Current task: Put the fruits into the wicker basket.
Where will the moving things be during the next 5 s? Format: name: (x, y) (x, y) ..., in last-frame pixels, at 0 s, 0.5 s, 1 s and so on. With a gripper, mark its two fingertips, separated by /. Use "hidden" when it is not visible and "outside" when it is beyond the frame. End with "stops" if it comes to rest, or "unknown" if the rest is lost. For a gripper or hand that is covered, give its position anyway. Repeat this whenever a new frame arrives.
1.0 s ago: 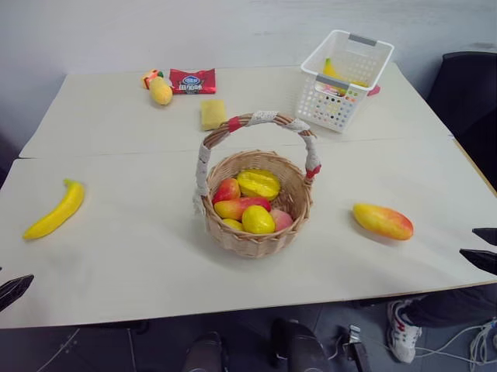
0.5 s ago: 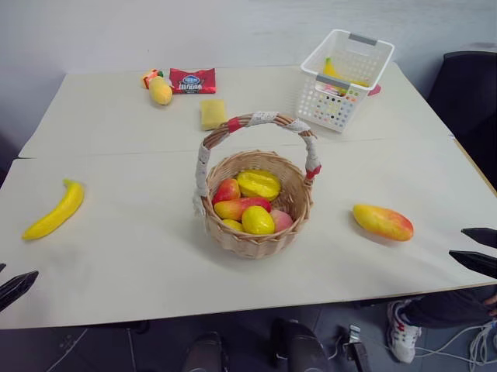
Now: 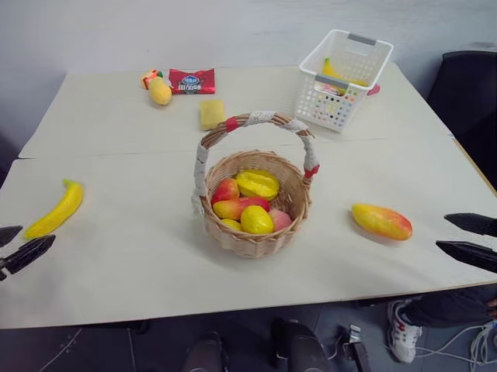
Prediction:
yellow banana: (59, 212) (59, 212) (96, 187) (134, 162) (195, 154) (224, 169) (253, 184) (256, 187) (252, 187) stops
yellow-red mango: (383, 222) (383, 222) (383, 222) (383, 222) (385, 222) (388, 223) (391, 223) (390, 220) (385, 214) (383, 211) (387, 207)
left gripper: (23, 226)/(56, 236) (48, 198)/(80, 209) (92, 175)/(115, 188) (136, 153)/(150, 167) (180, 129)/(189, 152) (184, 113)/(188, 143) (187, 97)/(186, 135) (192, 135)/(180, 184) (211, 177)/(190, 237) (215, 175)/(195, 236) (214, 165)/(197, 223)
right gripper: (443, 217)/(435, 243) (377, 186)/(390, 251) (374, 181)/(384, 243) (371, 175)/(378, 235) (374, 179)/(372, 234) (386, 181)/(376, 229) (398, 183)/(380, 225) (410, 189)/(389, 219) (397, 201)/(381, 223) stops

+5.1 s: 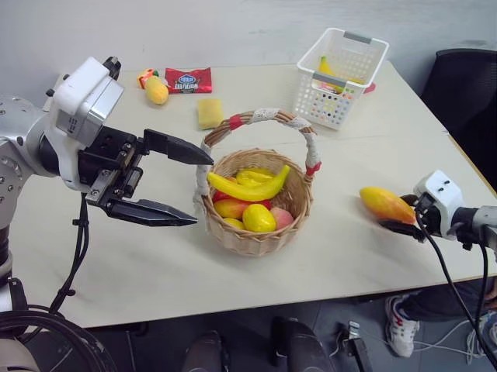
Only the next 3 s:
yellow banana: (251, 187) (251, 187) (251, 187) (258, 186) (299, 174) (350, 160) (401, 146)
yellow-red mango: (388, 206) (382, 204) (280, 197) (254, 188) (296, 171) (348, 150) (401, 129)
wicker basket: (257, 192) (257, 192) (257, 192) (257, 192) (299, 176) (350, 156) (402, 136)
left gripper: (214, 163)/(198, 221) (211, 153)/(197, 211) (201, 149)/(189, 203) (202, 147)/(190, 202) (209, 143)/(197, 198) (216, 139)/(204, 193) (224, 135)/(210, 188)
right gripper: (394, 199)/(377, 222) (394, 199)/(376, 216) (297, 183)/(285, 217) (285, 169)/(276, 202) (350, 162)/(342, 185) (403, 148)/(397, 162) (457, 135)/(452, 139)

